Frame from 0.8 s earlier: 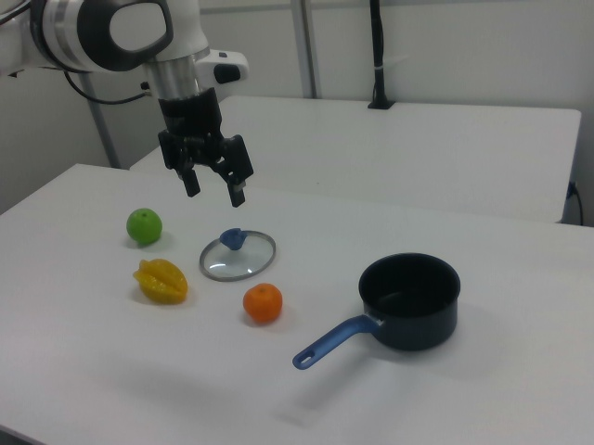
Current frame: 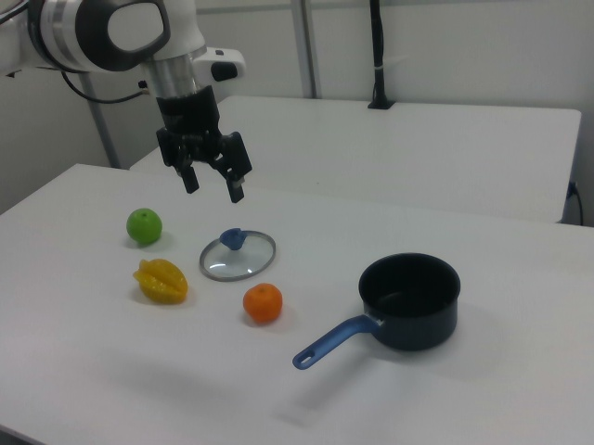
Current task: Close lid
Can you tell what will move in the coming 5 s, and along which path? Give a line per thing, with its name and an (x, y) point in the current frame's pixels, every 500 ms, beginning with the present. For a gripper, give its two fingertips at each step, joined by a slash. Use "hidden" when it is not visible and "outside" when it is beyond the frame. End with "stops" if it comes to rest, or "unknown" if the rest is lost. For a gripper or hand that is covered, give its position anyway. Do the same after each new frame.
glass lid with blue knob: (238, 255) (238, 255) (238, 255) (238, 255) (238, 255) (238, 255) (238, 255) (238, 255) (239, 254) (272, 244) (313, 232)
gripper: (239, 199)/(197, 191) (226, 187)/(185, 182) (215, 208)/(176, 204) (241, 223)/(207, 216) (252, 241)/(221, 231) (246, 244)/(216, 233) (248, 242)/(220, 231) (247, 243)/(225, 235) (246, 243)/(226, 236) (259, 232)/(239, 225) (310, 210)/(288, 204)

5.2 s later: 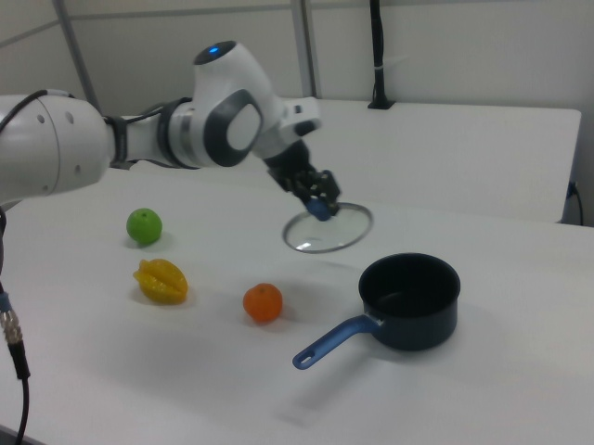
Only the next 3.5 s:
glass lid with blue knob: (328, 227) (365, 251) (395, 271) (401, 275) (405, 279) (408, 283) stops
gripper: (334, 212)/(311, 206) (404, 248)/(377, 236) (409, 263)/(382, 249) (416, 263)/(390, 250) (424, 270)/(396, 256) (423, 274)/(396, 260) (424, 254)/(384, 236) (309, 200)/(269, 194)

